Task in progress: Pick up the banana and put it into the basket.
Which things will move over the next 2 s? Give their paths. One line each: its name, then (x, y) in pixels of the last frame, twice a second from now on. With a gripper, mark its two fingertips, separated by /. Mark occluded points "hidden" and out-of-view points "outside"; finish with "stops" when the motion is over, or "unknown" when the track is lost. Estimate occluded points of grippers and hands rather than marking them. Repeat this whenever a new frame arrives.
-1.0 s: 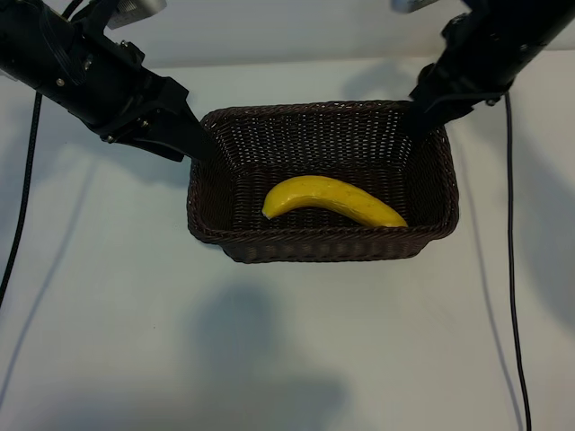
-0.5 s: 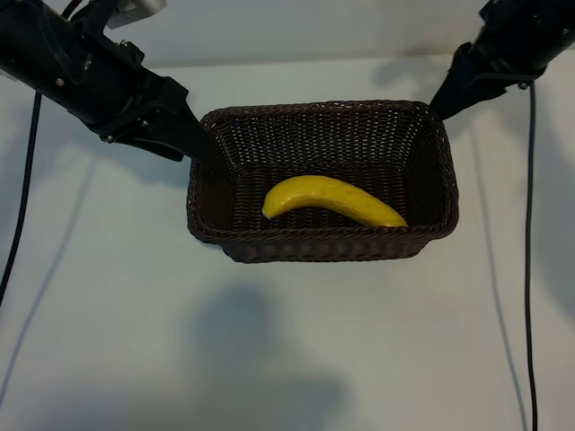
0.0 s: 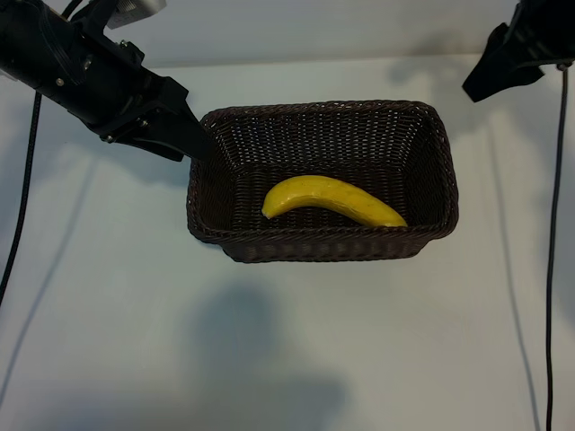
robot's right gripper: (472, 92)/(492, 78) (488, 94)/(510, 79) (496, 128)/(516, 113) (493, 114)/(511, 100) (493, 110)/(511, 96)

